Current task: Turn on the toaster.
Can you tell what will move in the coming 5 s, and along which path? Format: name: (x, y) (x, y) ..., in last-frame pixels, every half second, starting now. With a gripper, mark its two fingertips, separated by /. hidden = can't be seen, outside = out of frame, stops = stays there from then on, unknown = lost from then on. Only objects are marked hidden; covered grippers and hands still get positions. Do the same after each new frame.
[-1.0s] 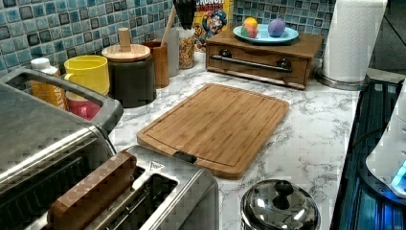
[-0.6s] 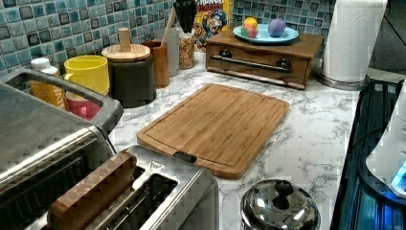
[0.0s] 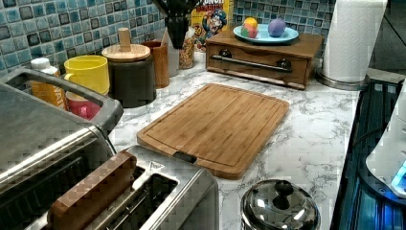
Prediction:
brown wooden toast slice: (95, 197) (95, 197) (95, 197) (95, 197) (95, 197) (95, 197) (95, 198) (96, 202) (98, 211) stops
black robot gripper: (176, 49)/(180, 48) (180, 73)/(184, 71) (179, 90)/(183, 89) (187, 114)/(191, 112) (191, 128)/(195, 126) (193, 138)/(197, 136) (193, 151)/(197, 149) (189, 167)/(193, 164) (182, 182)/(186, 179) (182, 183)/(186, 180) (181, 186)/(185, 183)

